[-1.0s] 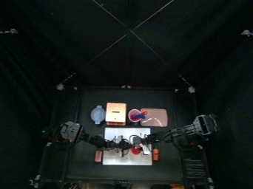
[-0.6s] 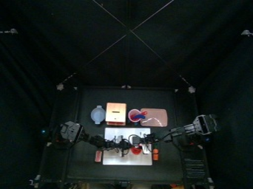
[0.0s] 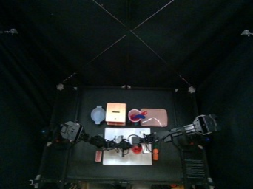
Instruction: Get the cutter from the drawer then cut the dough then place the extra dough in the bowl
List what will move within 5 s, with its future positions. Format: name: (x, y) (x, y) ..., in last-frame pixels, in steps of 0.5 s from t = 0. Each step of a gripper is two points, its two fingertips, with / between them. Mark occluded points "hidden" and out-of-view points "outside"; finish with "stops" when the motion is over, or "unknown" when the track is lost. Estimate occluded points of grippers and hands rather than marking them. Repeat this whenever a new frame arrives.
red dough ring: (136, 149) (137, 148) (136, 148) (136, 148) (136, 148) (136, 148) (136, 148) (136, 148) (136, 148) (135, 142) (129, 126)
red round cutter: (137, 147) (141, 141) (146, 136) stops
left gripper: (133, 146)/(133, 147) (133, 146)/(133, 147) (132, 146)/(132, 147) (133, 145)/(133, 146) (134, 144)/(133, 146) (134, 145)/(131, 149) (134, 146)/(130, 150) (133, 147)/(130, 150) (132, 147)/(131, 149) (131, 141)/(130, 143) (127, 126)/(126, 128)
right gripper: (136, 146)/(136, 148) (139, 140)/(139, 142) (144, 134)/(144, 136) stops

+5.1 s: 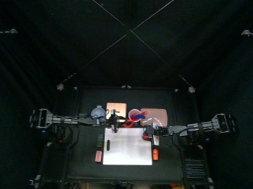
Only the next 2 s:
red dough ring: (128, 123) (109, 111) (96, 112) (98, 114) (98, 114)
left gripper: (126, 123)/(125, 125) (107, 110)/(106, 112) (94, 112)/(93, 114) (96, 113)/(94, 116) (98, 112)/(94, 118)

